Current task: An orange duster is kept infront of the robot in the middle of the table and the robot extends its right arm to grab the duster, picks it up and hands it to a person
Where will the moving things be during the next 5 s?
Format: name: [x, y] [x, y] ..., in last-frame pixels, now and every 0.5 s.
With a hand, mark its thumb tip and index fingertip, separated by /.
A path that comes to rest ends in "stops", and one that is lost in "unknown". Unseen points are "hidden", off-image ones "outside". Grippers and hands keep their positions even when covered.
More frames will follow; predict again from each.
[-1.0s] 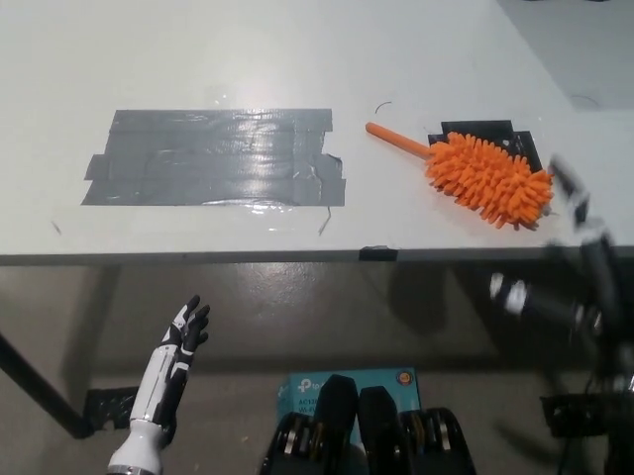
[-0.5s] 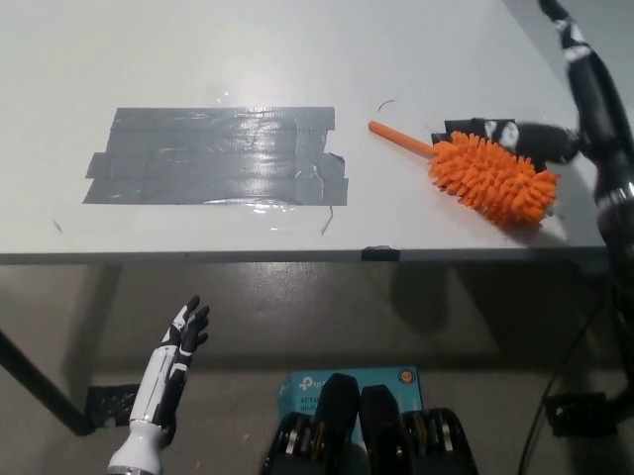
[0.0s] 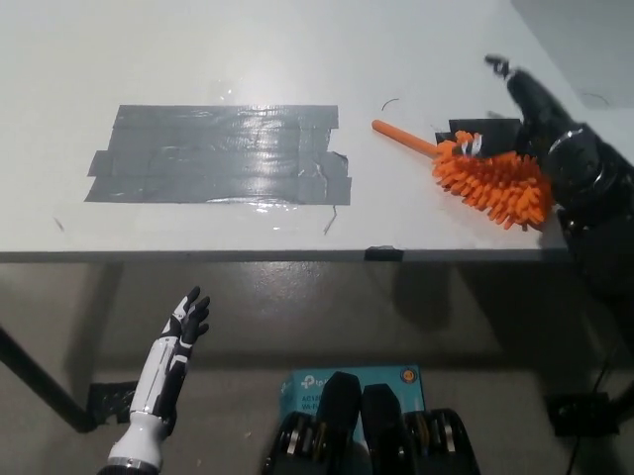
orange duster: [482, 172] [479, 172] [481, 166] [487, 155] [493, 155] [498, 153] [474, 130] [418, 105] [381, 83] [381, 82] [386, 84]
left robot hand: [195, 318]/[196, 288] [195, 312]/[196, 283] [195, 309]/[196, 280] [193, 303]/[195, 271] [191, 298]/[195, 266] [192, 299]/[195, 266] [193, 299]/[195, 266] [193, 299]/[196, 266] [196, 292]/[196, 257] [197, 289]/[196, 255] [199, 287]/[196, 252]
right robot hand: [455, 149]/[486, 59] [457, 202]/[468, 126] [472, 185]/[473, 131] [477, 171]/[480, 129] [482, 170]/[489, 132] [486, 142]/[497, 124] [470, 113]/[481, 110] [421, 86]/[436, 88] [387, 61]/[403, 69] [388, 60]/[404, 68] [393, 56]/[397, 67]
human hand: outside outside outside outside outside outside outside outside [321, 0]/[300, 9] [349, 16]/[332, 28] [363, 20]/[346, 33]

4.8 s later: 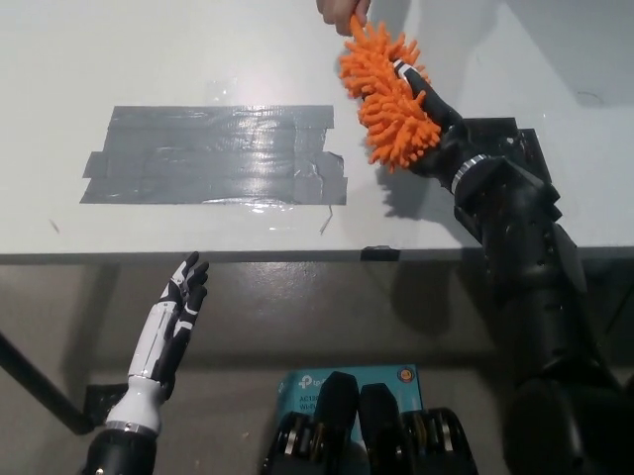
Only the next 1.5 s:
right robot hand: [394, 61]/[409, 70] [390, 49]/[379, 62] [476, 42]/[457, 56] [508, 250]/[515, 167]

